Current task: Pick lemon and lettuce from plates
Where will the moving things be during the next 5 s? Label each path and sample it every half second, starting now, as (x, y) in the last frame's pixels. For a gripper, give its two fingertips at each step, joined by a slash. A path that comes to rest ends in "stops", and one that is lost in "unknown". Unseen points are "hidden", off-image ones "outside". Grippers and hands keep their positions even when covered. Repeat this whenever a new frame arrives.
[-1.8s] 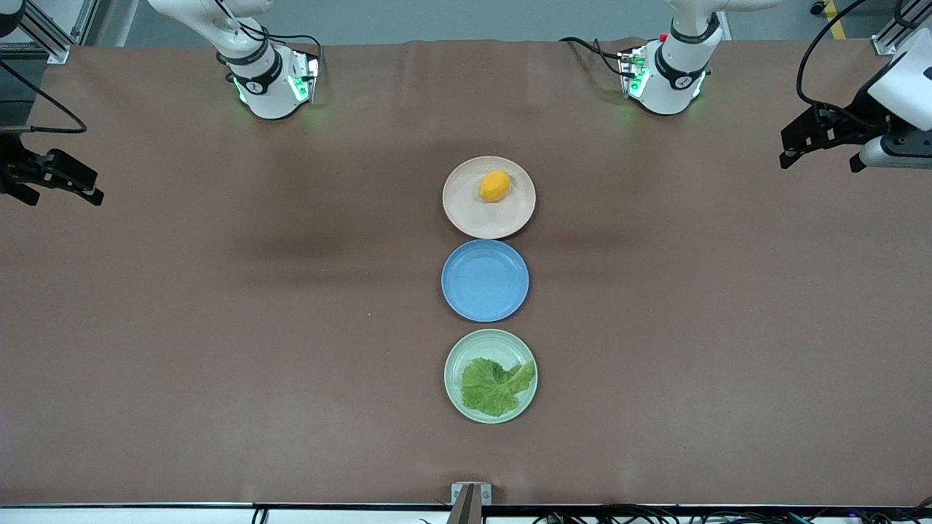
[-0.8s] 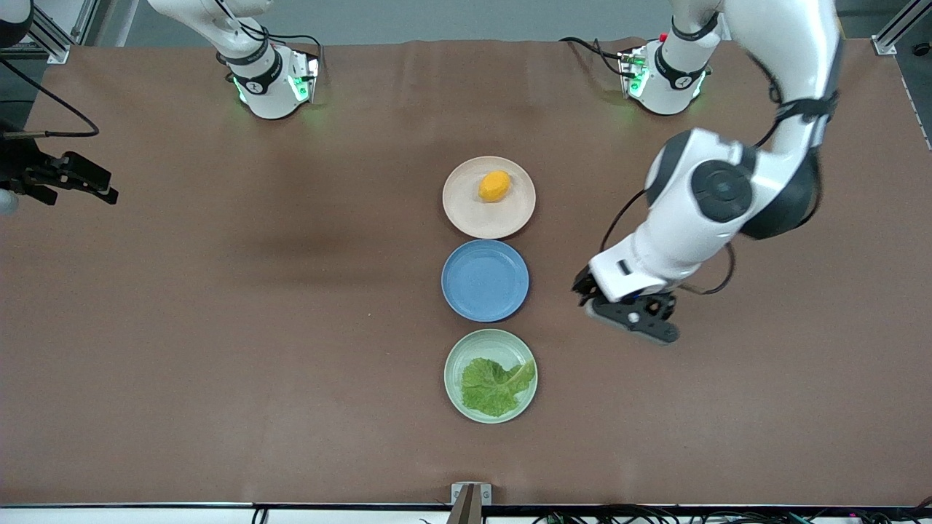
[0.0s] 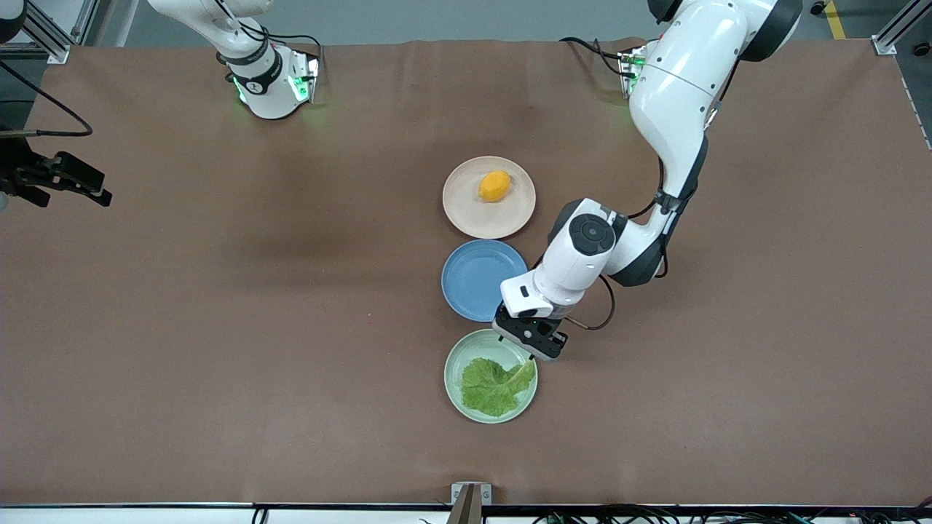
yellow lemon: (495, 186) (495, 186) (495, 186) (495, 186) (495, 186) (495, 186) (495, 186) (495, 186) (461, 209) (417, 238) (369, 263)
green lettuce leaf: (495, 386) (495, 386) (495, 386) (494, 386) (489, 386) (485, 387) (546, 376) (650, 344) (680, 323) (685, 309) (687, 300)
robot's left gripper: (501, 339)/(529, 356) (498, 337)/(522, 354) (498, 354)/(519, 373) (502, 362)/(521, 381) (504, 366)/(517, 377) (508, 374)/(509, 375) (559, 369)/(560, 370) (680, 320)/(682, 320) (701, 290)/(702, 291) (698, 280)/(710, 284) (710, 288)/(754, 296)
robot's right gripper: (51, 202)/(107, 201) (57, 216)/(112, 216) (106, 237)/(152, 245) (249, 217)/(290, 239) (383, 198)/(417, 224) (453, 184)/(480, 210) (477, 177)/(502, 200) (481, 175)/(504, 197) (483, 184)/(498, 199) (445, 216)/(464, 231) (333, 274)/(357, 285)

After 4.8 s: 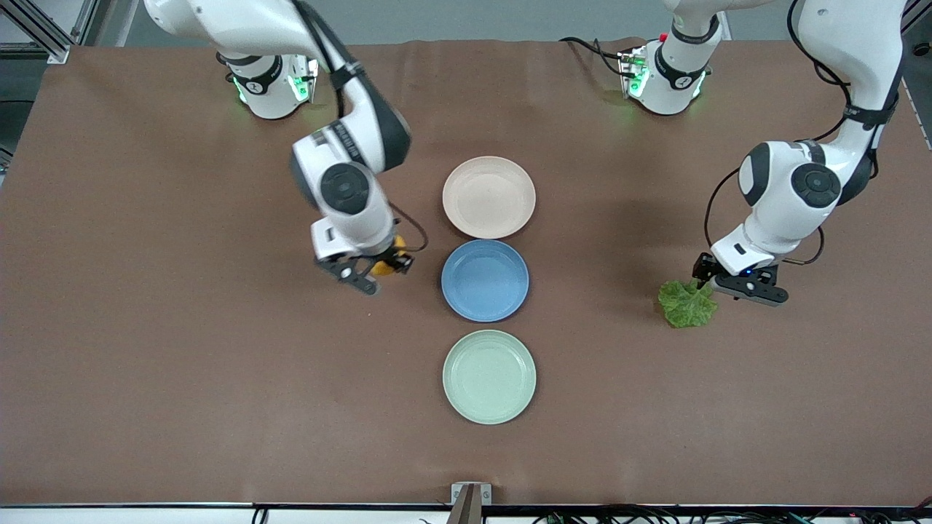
yellow lemon: (387, 258) (333, 273) (279, 288) (265, 293) stops
robot's left gripper: (701, 288)/(734, 297) (744, 280)/(795, 283) (810, 252)/(878, 252) (843, 194)/(912, 191) (843, 152)/(912, 149) (805, 155)/(871, 157) stops
robot's right gripper: (376, 254)/(399, 267) (257, 295)/(282, 302) (251, 298)/(274, 303) (254, 297)/(277, 301) (253, 297)/(278, 302) (216, 298)/(255, 302) (118, 283)/(165, 284) (93, 278)/(144, 279) (86, 263)/(136, 265) (80, 240)/(131, 243) (67, 214)/(121, 216)

